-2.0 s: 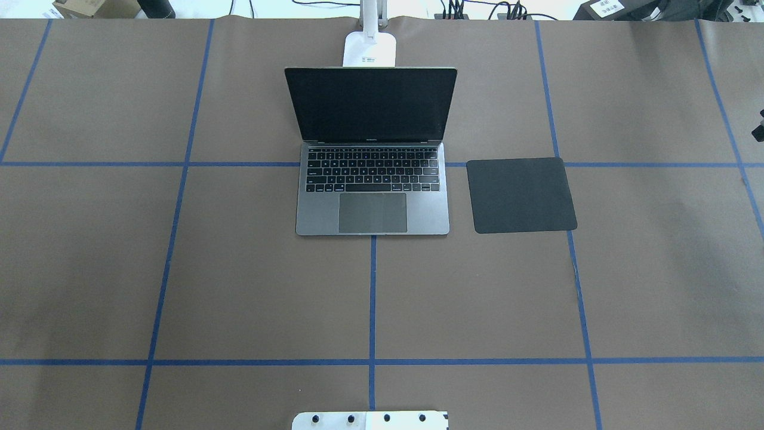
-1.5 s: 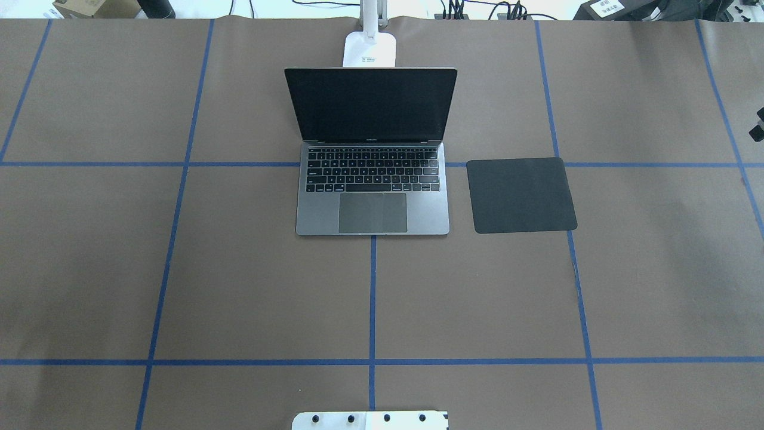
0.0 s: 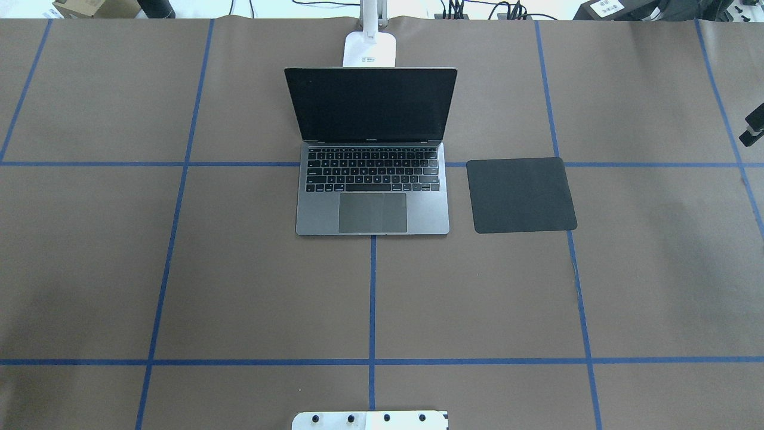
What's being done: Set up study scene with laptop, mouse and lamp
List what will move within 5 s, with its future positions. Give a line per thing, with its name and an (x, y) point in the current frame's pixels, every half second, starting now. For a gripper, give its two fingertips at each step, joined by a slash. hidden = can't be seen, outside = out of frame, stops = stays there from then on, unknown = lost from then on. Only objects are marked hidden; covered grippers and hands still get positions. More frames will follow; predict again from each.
white computer mouse: hidden hidden hidden hidden hidden (204, 300) (259, 281) (358, 246) (456, 211) (495, 195) (503, 191)
robot's left gripper: outside outside outside outside (57, 356)/(81, 364) (160, 307)/(185, 314) (254, 267)/(283, 271) (352, 232)/(383, 231) (441, 208)/(470, 205) (478, 192)/(507, 189) (485, 188)/(513, 186)
robot's right gripper: (744, 142)/outside (743, 142)/outside (743, 141)/outside (743, 140)/outside (743, 142)/outside (744, 143)/outside (742, 144)/outside (738, 143)/outside (728, 144)/outside stops

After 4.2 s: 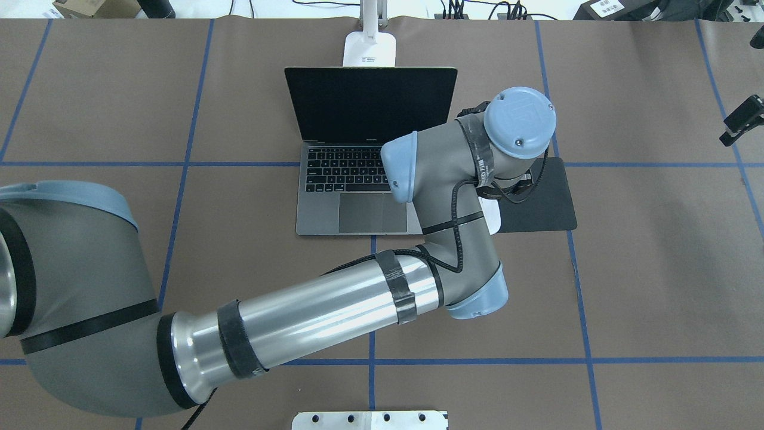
white computer mouse: (482, 201) (501, 192) (504, 190) (501, 191) stops
robot's left gripper: (463, 200)/(492, 197) (483, 189)/(511, 187) (484, 187)/(512, 184) (483, 184)/(511, 182) (482, 186)/(511, 184) (481, 188)/(512, 186) (480, 183)/(523, 179) (435, 176)/(480, 175) (307, 167)/(351, 172) (109, 142)/(151, 155) outside

